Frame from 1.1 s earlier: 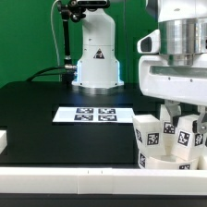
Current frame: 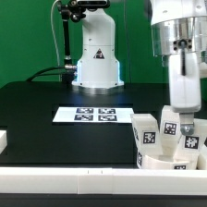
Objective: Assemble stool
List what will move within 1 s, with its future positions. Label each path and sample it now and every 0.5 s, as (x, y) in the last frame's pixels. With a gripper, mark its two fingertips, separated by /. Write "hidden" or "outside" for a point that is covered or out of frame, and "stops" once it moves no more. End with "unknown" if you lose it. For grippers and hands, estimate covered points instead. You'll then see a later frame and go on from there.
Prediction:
white round stool seat: (167, 162) (167, 160) (167, 158)
white tagged stool leg: (146, 135) (150, 131) (151, 130)
white tagged stool leg: (170, 130) (171, 127) (171, 125)
gripper: (188, 128)/(188, 133) (197, 127)/(190, 129) (198, 127)/(189, 130)

